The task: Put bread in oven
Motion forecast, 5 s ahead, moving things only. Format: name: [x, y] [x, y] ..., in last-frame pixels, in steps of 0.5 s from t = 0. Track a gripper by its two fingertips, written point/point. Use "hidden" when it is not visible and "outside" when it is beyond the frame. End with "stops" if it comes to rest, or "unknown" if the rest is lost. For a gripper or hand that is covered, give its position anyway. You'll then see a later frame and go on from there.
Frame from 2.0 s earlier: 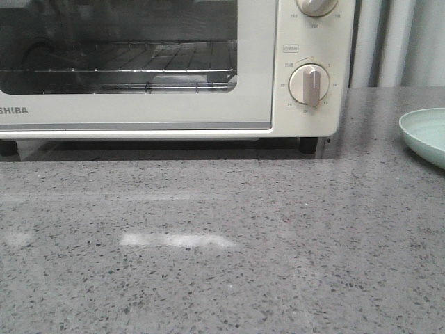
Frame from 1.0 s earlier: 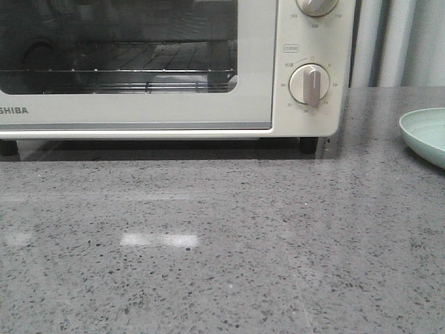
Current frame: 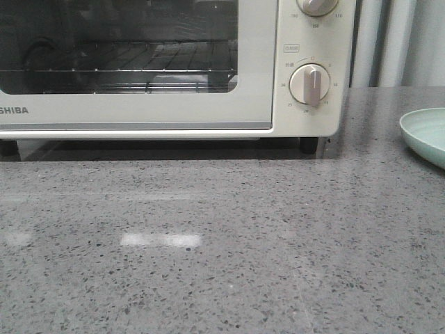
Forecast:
oven door with glass window: [136, 65] [136, 65] [136, 65] [136, 65] [136, 65] [136, 65] [138, 70] [144, 109] [143, 185] stops
metal wire oven rack: [128, 61] [128, 61] [128, 61] [128, 61] [128, 61] [128, 60] [129, 59] [133, 63] [135, 80] stops

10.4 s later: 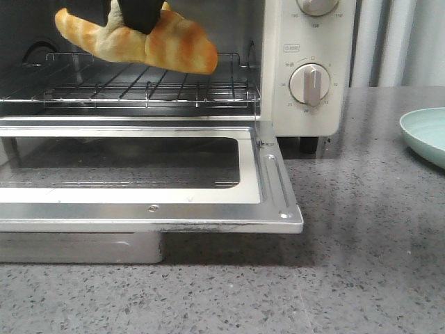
golden croissant bread: [139, 38] [156, 48] [170, 58] [169, 61] stops
black robot gripper: [145, 33]/[120, 28] [145, 44]/[130, 36] [145, 53]/[139, 42] [141, 49]/[136, 38] outside outside outside outside outside outside outside

